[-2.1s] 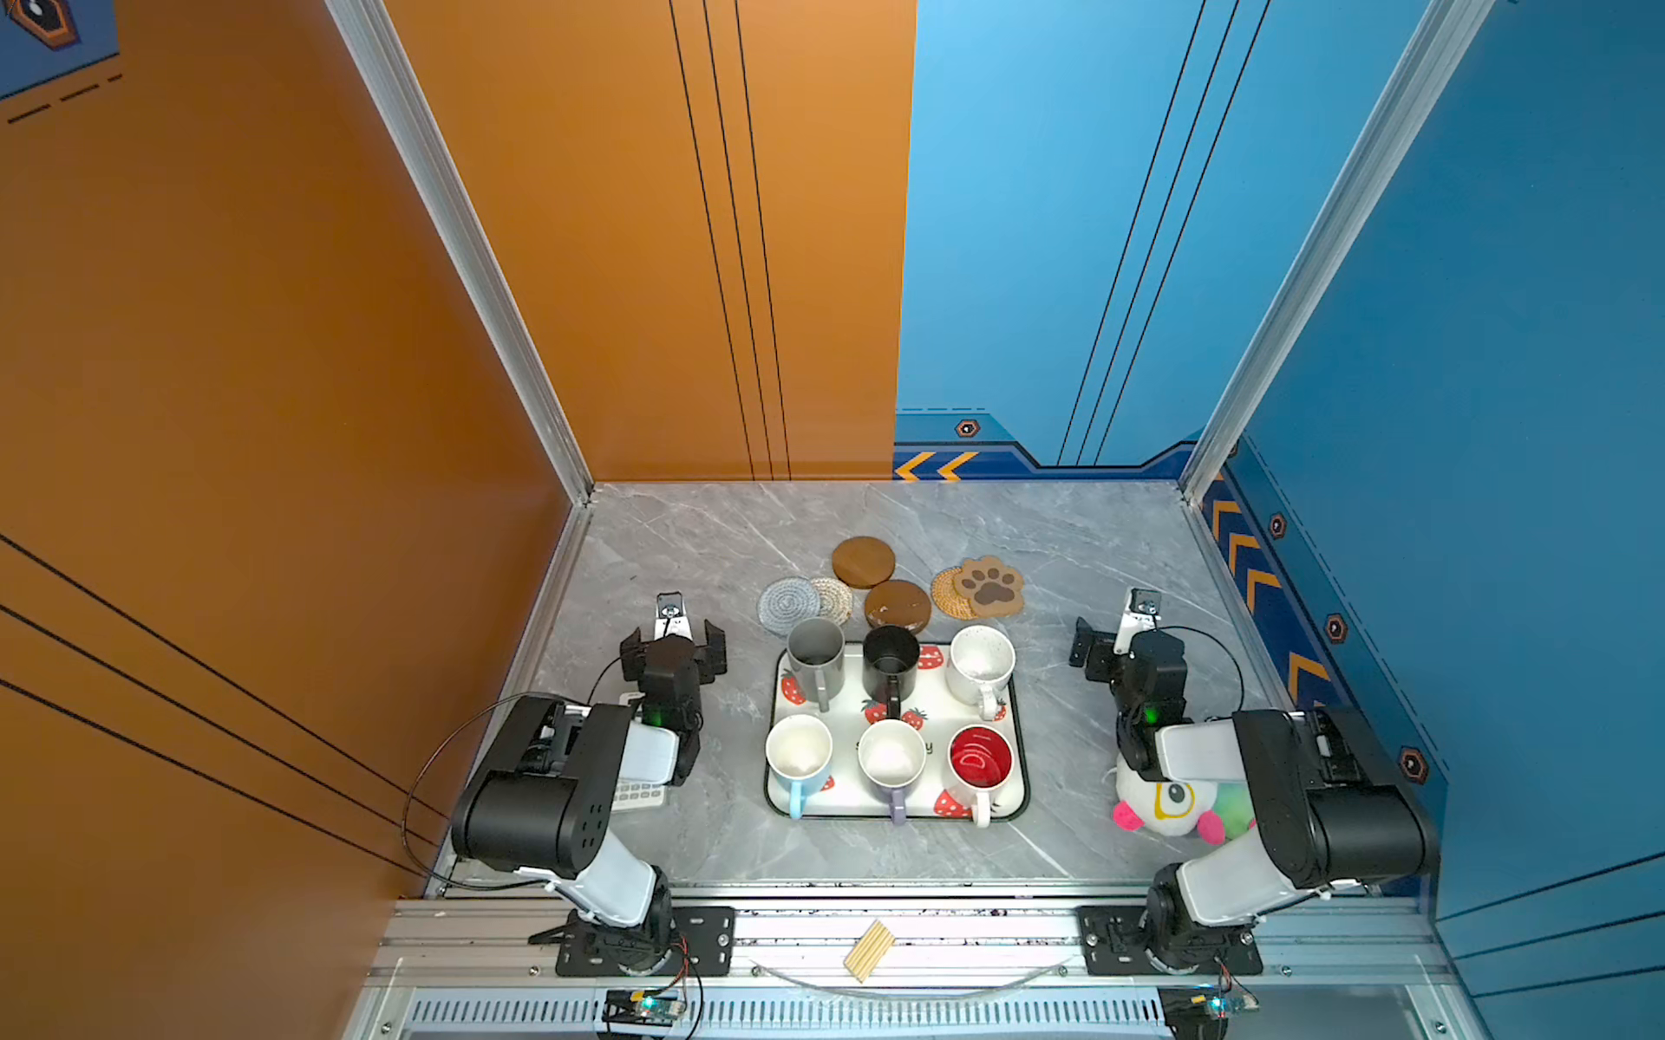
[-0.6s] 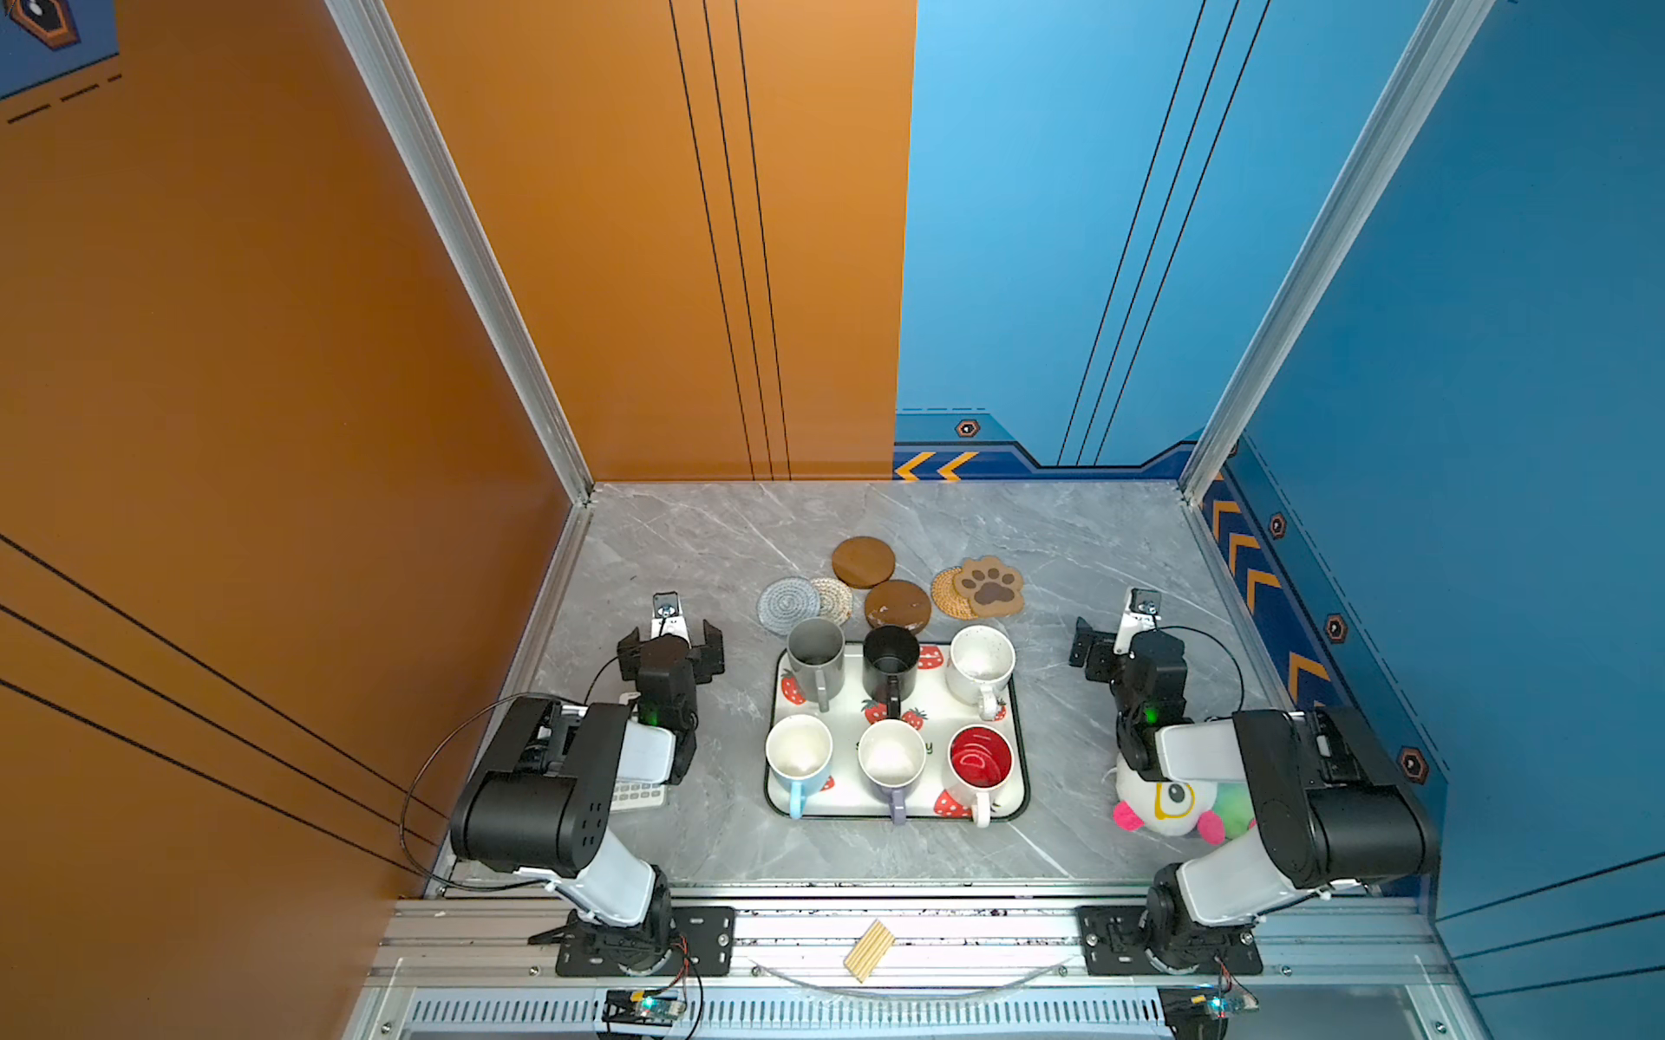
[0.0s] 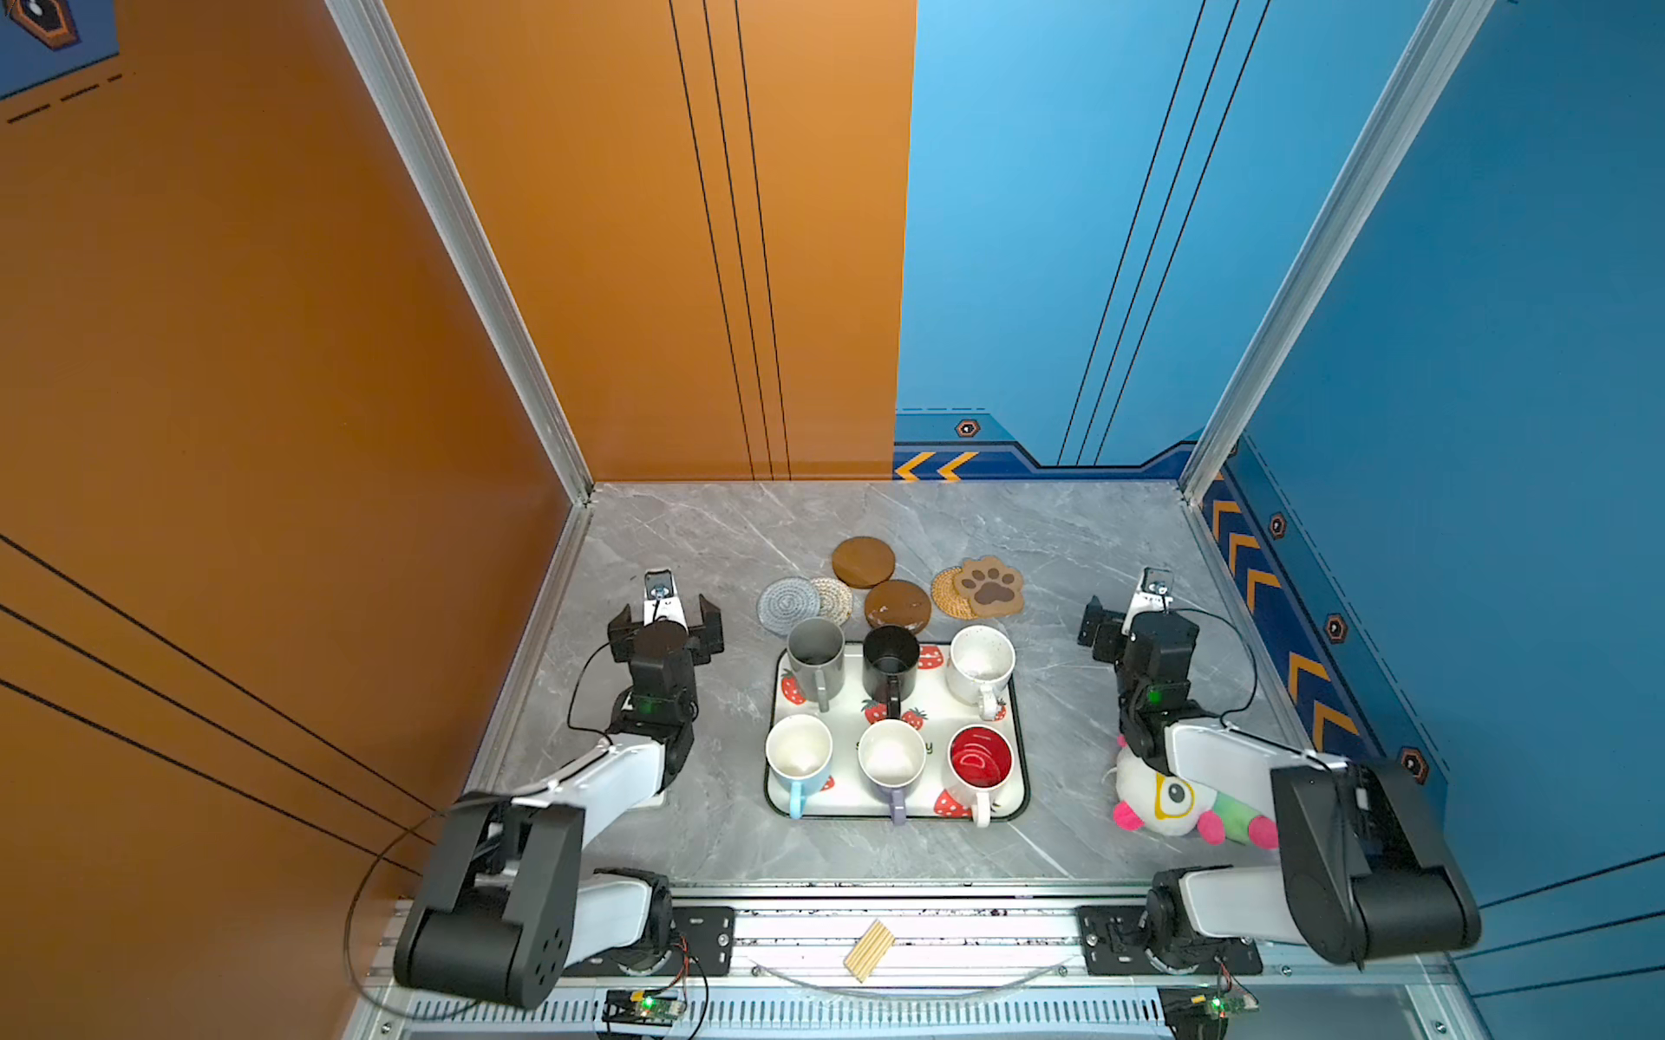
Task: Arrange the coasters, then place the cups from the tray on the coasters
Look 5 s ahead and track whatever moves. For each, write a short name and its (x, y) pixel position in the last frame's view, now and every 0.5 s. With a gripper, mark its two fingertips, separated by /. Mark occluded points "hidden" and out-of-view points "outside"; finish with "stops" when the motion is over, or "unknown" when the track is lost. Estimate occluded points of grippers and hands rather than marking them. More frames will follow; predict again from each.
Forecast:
paw-print cork coaster: (989, 585) (989, 585) (989, 585) (989, 585) (991, 586) (1001, 592) (1019, 596) stops
robot's left gripper: (634, 609)/(701, 600) (710, 548)/(766, 541) (822, 531)/(876, 533) (840, 535)/(897, 545) (849, 541)/(905, 552) (854, 543)/(911, 556) (869, 546)/(925, 560) (879, 546)/(935, 561) (887, 544)/(943, 560) stops
robot's right gripper: (1098, 601)/(1167, 613) (1044, 539)/(1084, 544) (947, 555)/(994, 552) (940, 574)/(987, 570) (955, 580)/(1001, 576) (965, 584)/(1008, 582) (989, 588)/(1023, 590) (1010, 588)/(1039, 590) (998, 591)/(1039, 596) stops

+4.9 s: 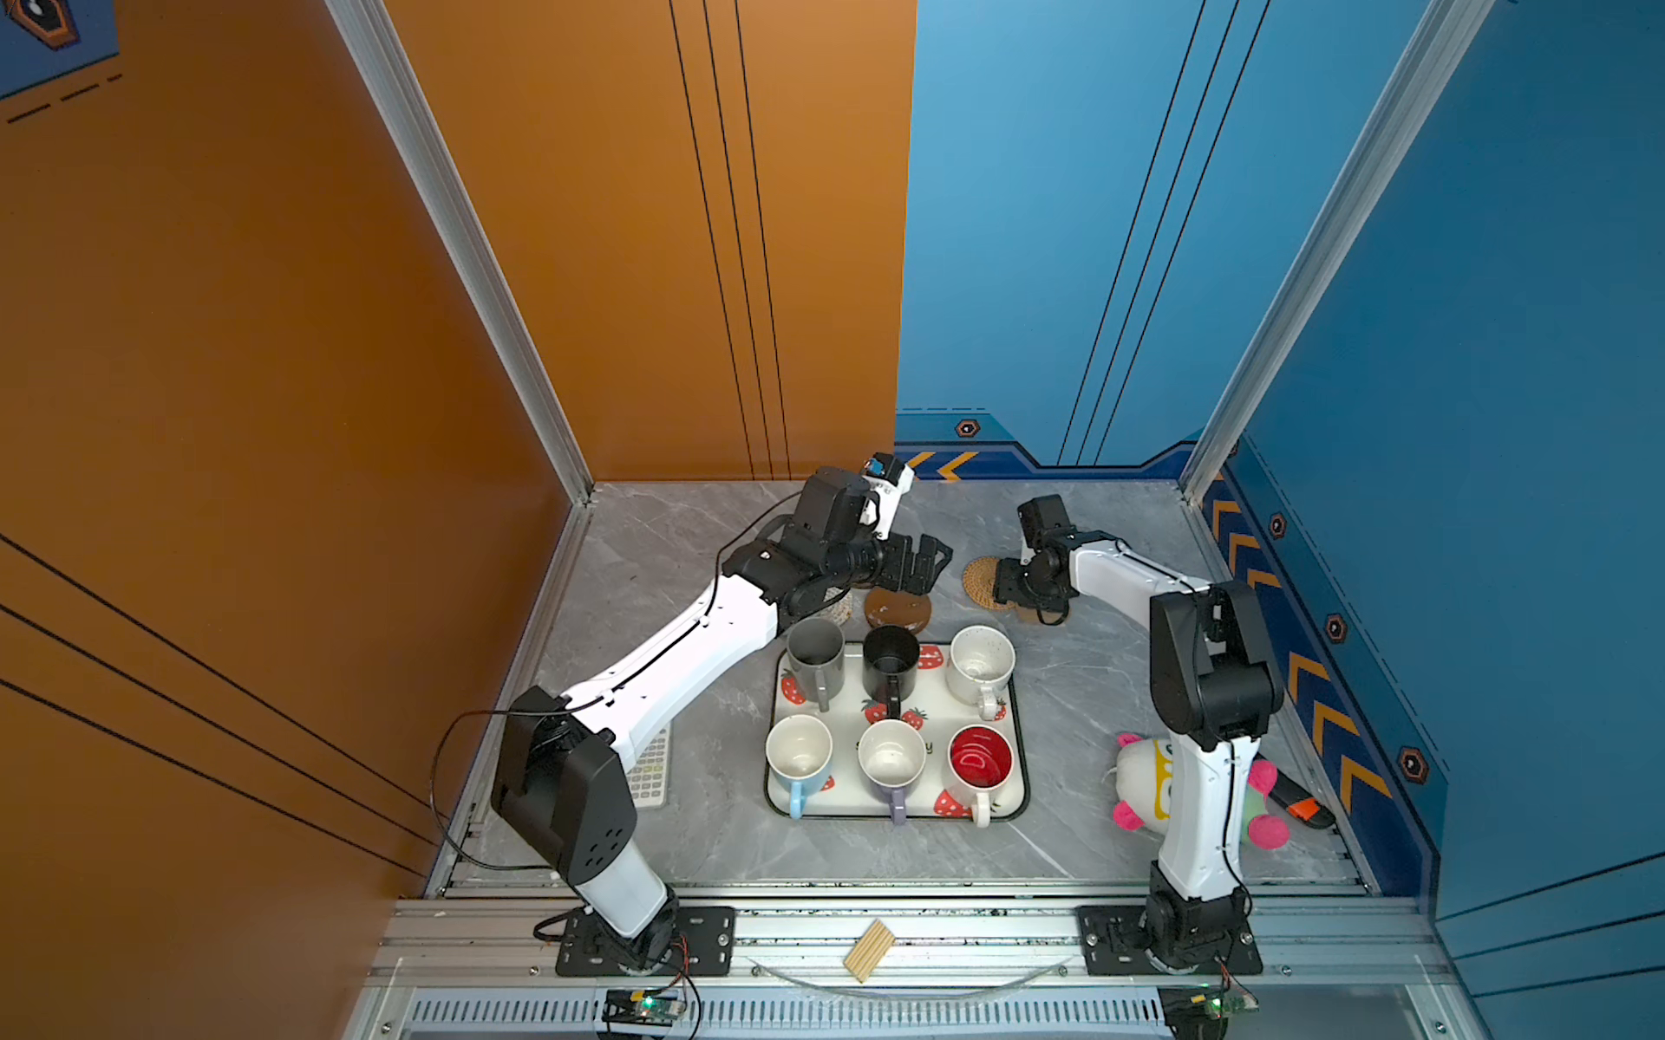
robot's left gripper: (894, 540)/(952, 557) (954, 520)/(974, 525) (980, 546)/(980, 546) (980, 575)/(981, 575) (977, 585)/(978, 586) (974, 586)/(975, 586) stops

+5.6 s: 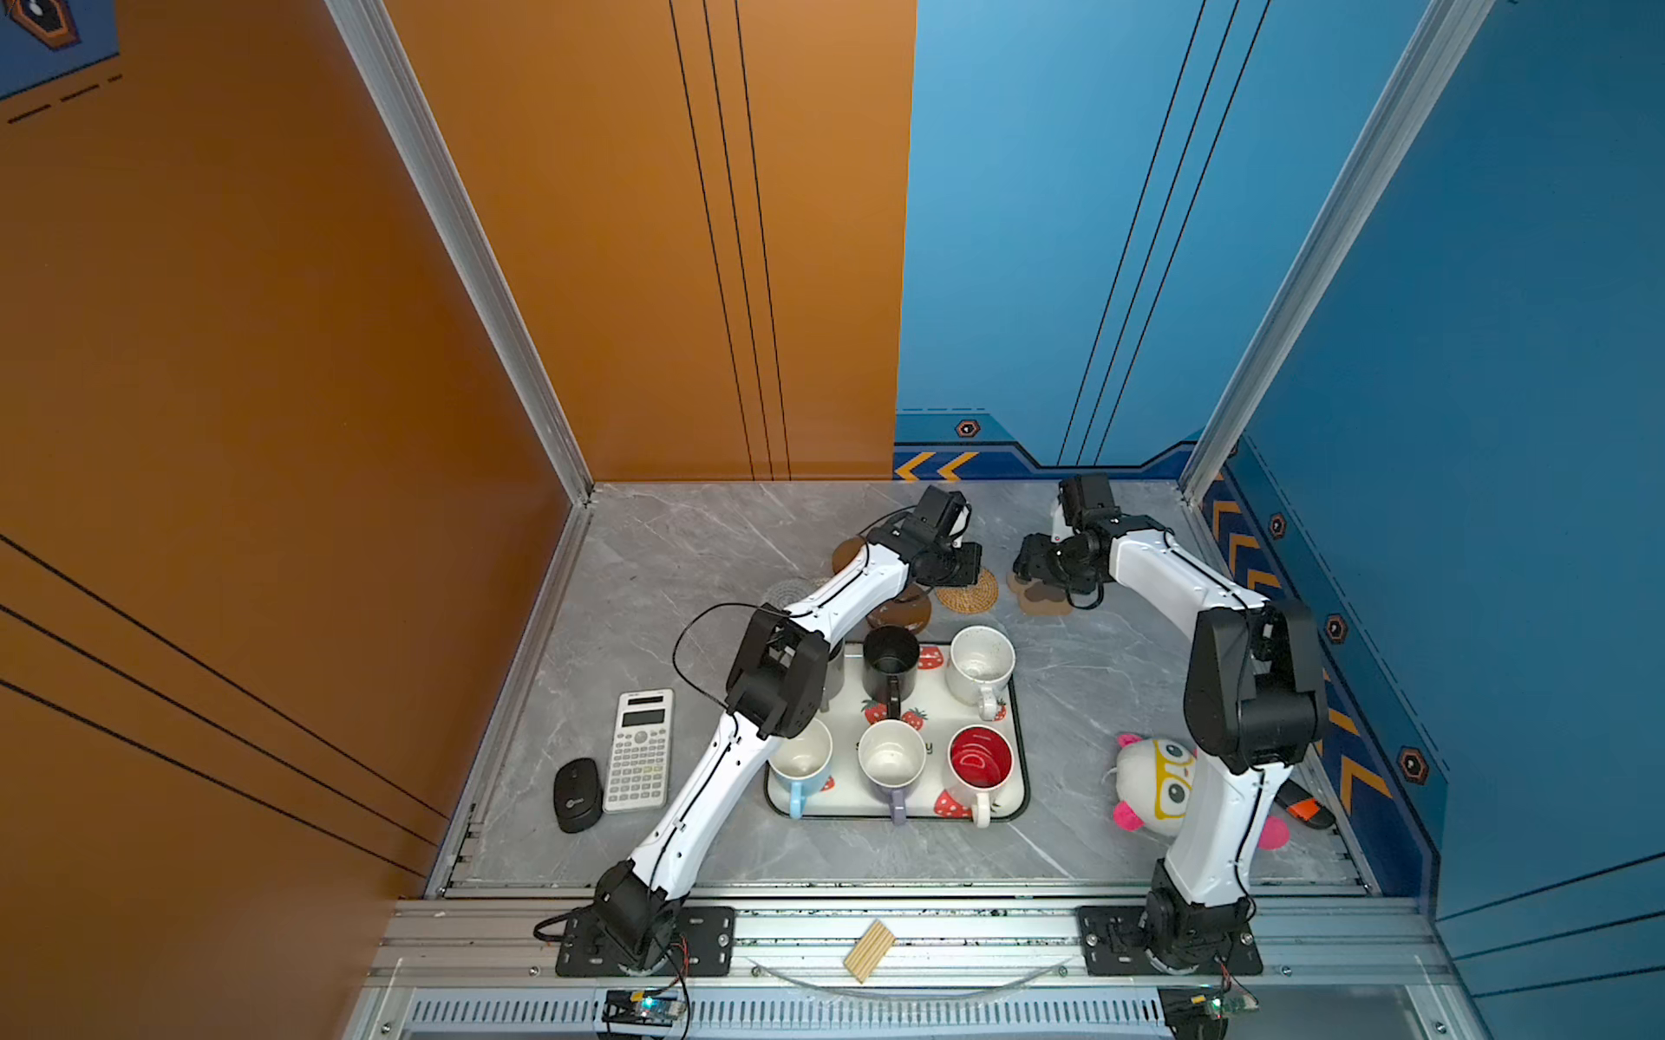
robot's left gripper: (975, 571)/(976, 571) (931, 513)/(932, 513) (879, 558)/(880, 558) (866, 556)/(867, 556) (861, 559)/(862, 559) (852, 570)/(866, 571) (854, 610)/(855, 611) (860, 620)/(861, 620) (870, 622)/(871, 622) (882, 617)/(883, 617) (901, 609)/(901, 609)
robot's right gripper: (1018, 568)/(1054, 576) (987, 584)/(988, 584) (975, 588)/(976, 588) (985, 585)/(986, 585) (1002, 579)/(1003, 579) (973, 561)/(986, 565) (945, 581)/(954, 583) (942, 593)/(949, 595) stops

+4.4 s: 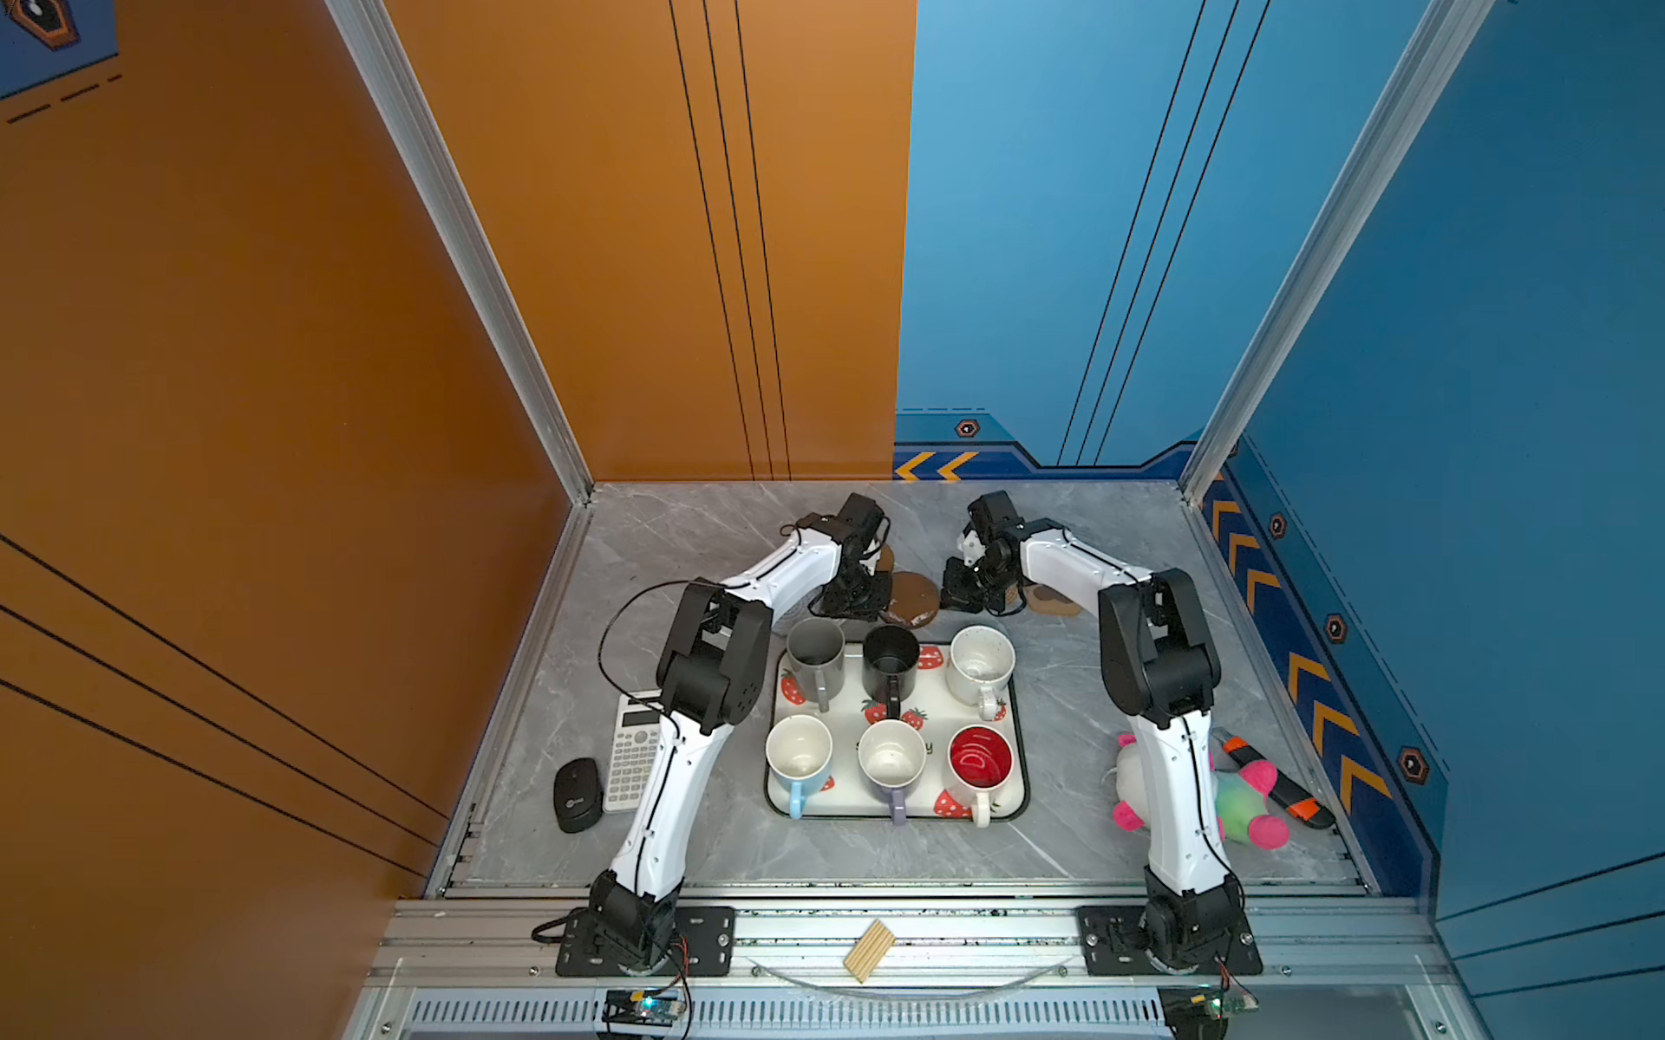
robot's left gripper: (878, 619)/(878, 619) (899, 610)/(900, 610) (911, 606)/(912, 606) (918, 596)/(919, 596) (894, 558)/(895, 558) (868, 563)/(869, 563) (781, 576)/(782, 576) (776, 600)/(777, 600) (766, 597)/(767, 597) (748, 591)/(749, 591) (776, 567)/(792, 565)
robot's right gripper: (942, 606)/(944, 606) (942, 606)/(943, 606) (957, 601)/(958, 601) (994, 564)/(995, 565) (997, 588)/(997, 589) (993, 594)/(994, 595) (970, 584)/(971, 585) stops

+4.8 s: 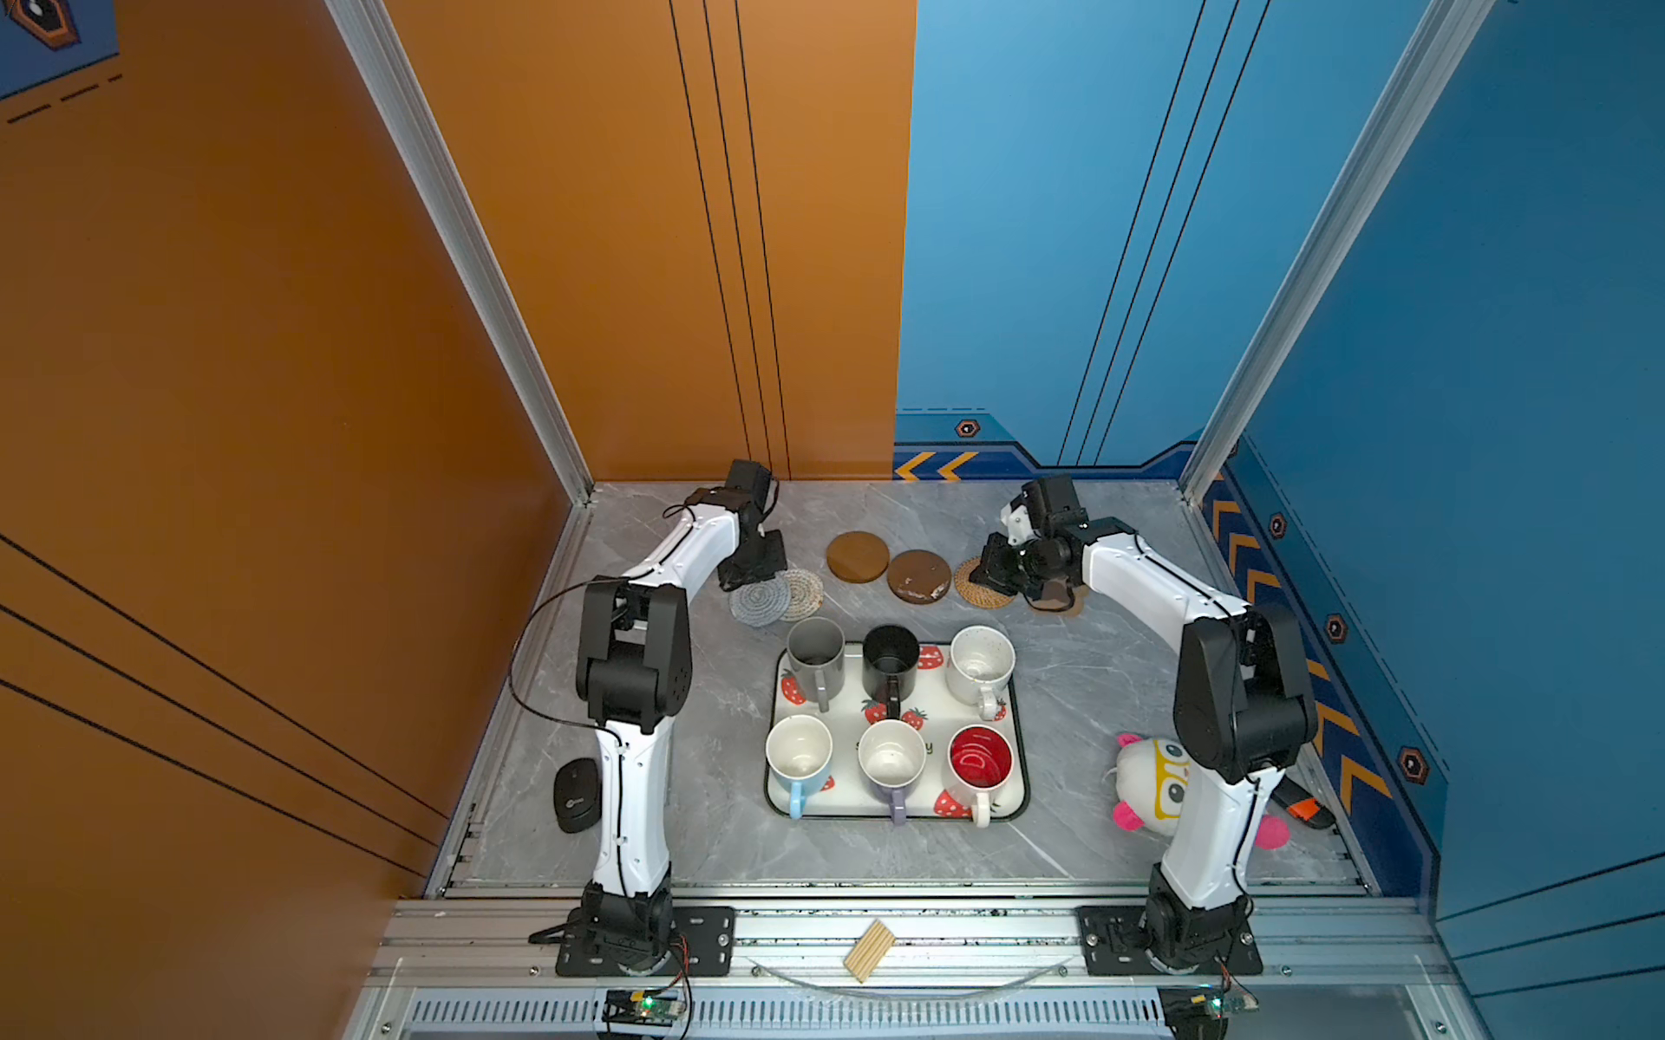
robot's right gripper: (973, 577)/(974, 578) (976, 585)/(977, 585) (977, 584)/(978, 584) (977, 587)/(978, 588) (977, 589)/(978, 589) (965, 583)/(966, 584) (952, 582)/(953, 583) (929, 569)/(930, 570) (847, 562)/(848, 562) stops

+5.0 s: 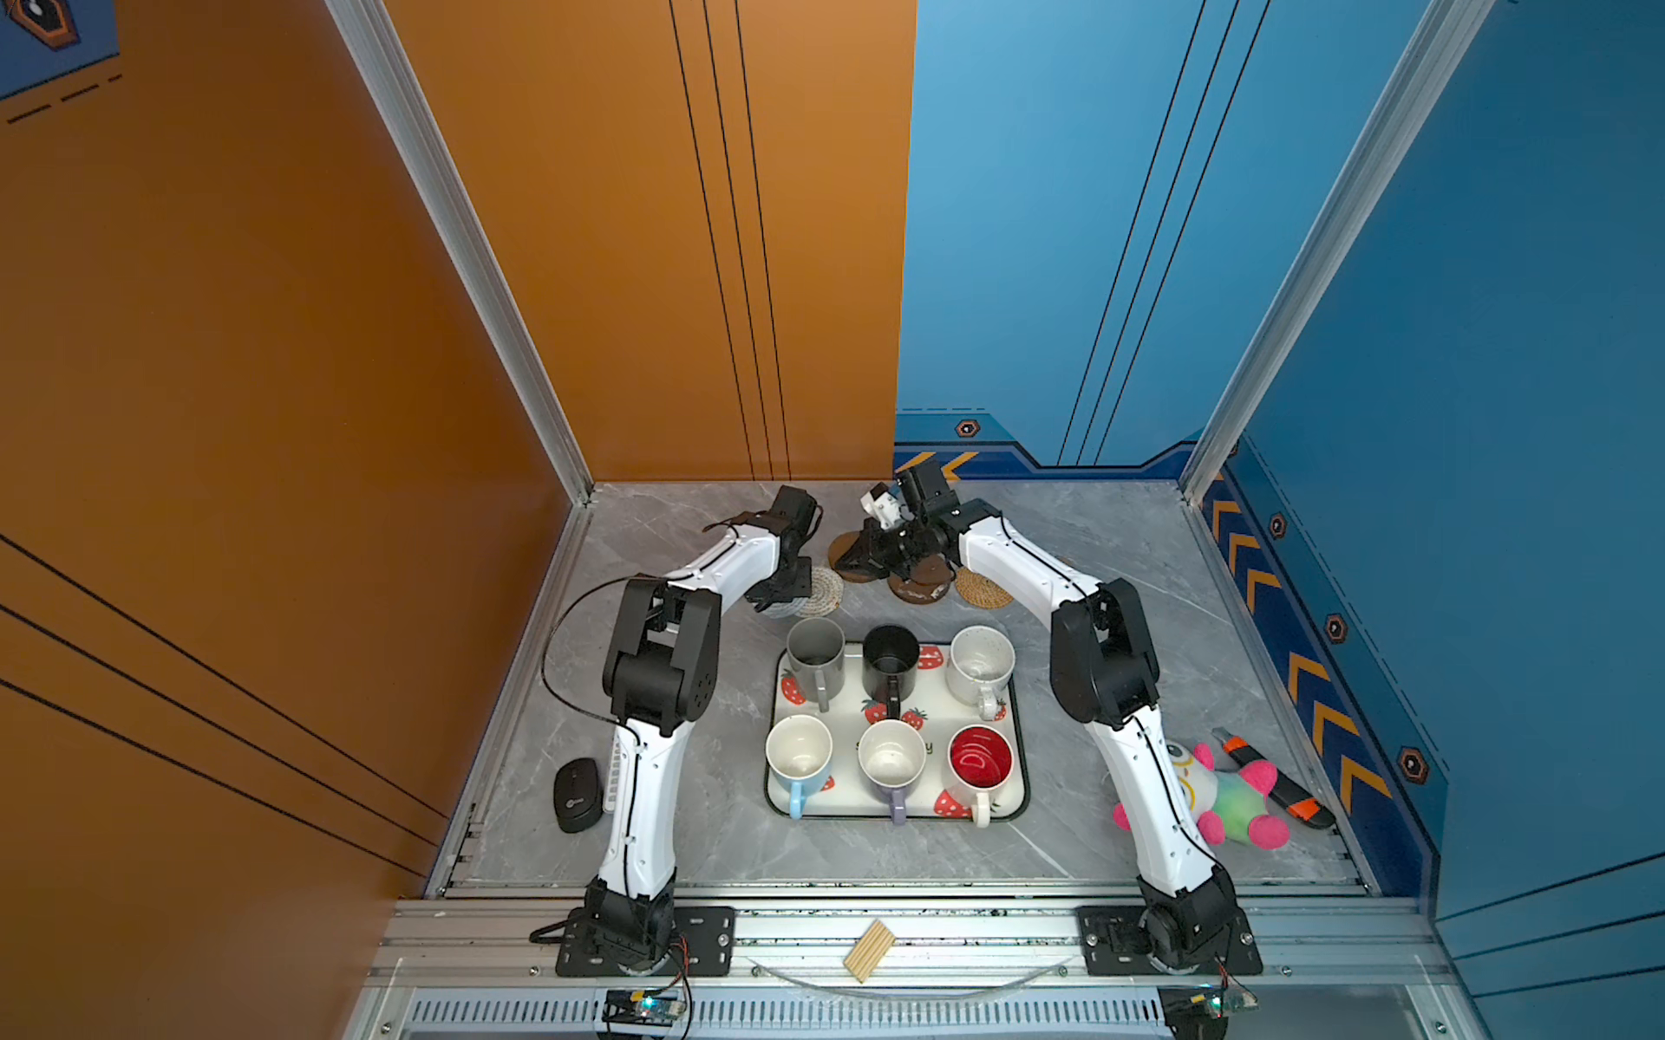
robot's left gripper: (783, 596)/(783, 596) (802, 596)/(803, 596) (805, 597)/(806, 597) (802, 599)/(803, 599) (775, 602)/(776, 602) (751, 590)/(752, 590) (756, 577)/(757, 577) (760, 572)/(760, 572) (787, 532)/(788, 532) (823, 577)/(823, 577) (816, 598)/(817, 598)
robot's right gripper: (837, 566)/(838, 566) (845, 585)/(846, 586) (858, 591)/(859, 591) (863, 590)/(864, 590) (864, 590)/(865, 590) (864, 590)/(865, 591) (853, 591)/(854, 591) (841, 588)/(842, 589) (857, 562)/(858, 562) (927, 556)/(928, 557) (937, 568)/(937, 569)

